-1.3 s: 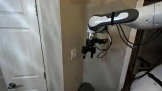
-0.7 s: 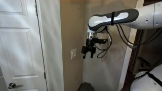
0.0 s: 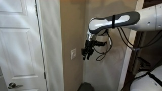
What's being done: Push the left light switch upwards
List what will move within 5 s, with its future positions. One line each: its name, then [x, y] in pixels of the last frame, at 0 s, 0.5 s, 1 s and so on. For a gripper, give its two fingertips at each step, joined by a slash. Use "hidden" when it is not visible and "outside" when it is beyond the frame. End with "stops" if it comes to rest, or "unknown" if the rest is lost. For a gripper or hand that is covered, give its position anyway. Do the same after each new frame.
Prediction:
gripper: [88, 59]/[84, 60] [84, 58]/[83, 58] [81, 57]/[81, 57] [78, 56]/[77, 56] [75, 55]/[75, 55] [75, 53]/[75, 53] [75, 53]/[75, 53] [75, 54]/[75, 54] [75, 54]/[75, 54] stops

